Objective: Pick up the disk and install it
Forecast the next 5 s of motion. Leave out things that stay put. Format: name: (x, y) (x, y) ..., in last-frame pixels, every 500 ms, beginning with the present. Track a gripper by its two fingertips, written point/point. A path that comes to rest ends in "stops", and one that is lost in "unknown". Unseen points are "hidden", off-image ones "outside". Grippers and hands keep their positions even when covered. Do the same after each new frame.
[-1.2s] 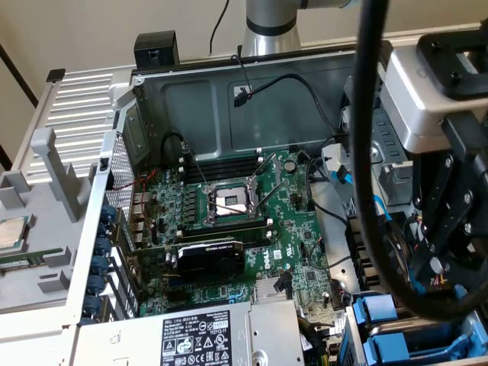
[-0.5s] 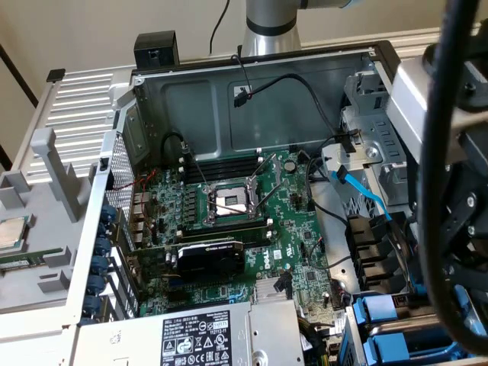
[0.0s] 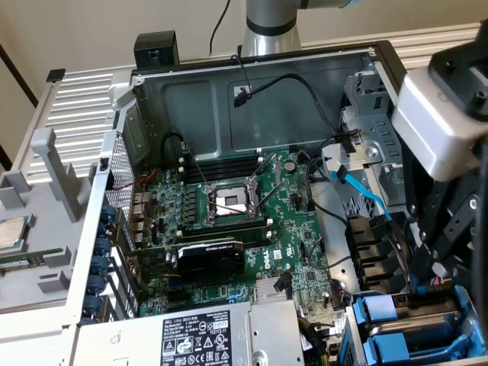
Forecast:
black robot gripper: (421, 284)/(416, 277) (421, 284)/(415, 277) (422, 284)/(417, 277) (424, 284)/(419, 278) (424, 285)/(419, 278) (424, 285)/(419, 278) (425, 285)/(419, 279) (427, 287)/(421, 281) (428, 288)/(422, 282) (431, 289)/(425, 284) (436, 289)/(429, 284)

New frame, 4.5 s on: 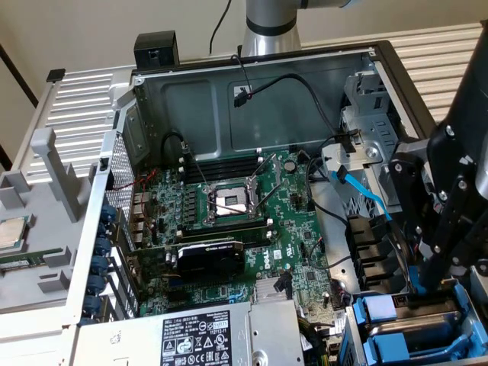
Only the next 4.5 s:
black robot gripper: (431, 289)/(425, 284) (436, 289)/(429, 284) (439, 288)/(432, 283) (439, 287)/(433, 282) (440, 286)/(433, 281) (441, 284)/(434, 280) (440, 278)/(433, 274) (437, 269)/(430, 265) (435, 264)/(429, 260) (434, 262)/(428, 258)

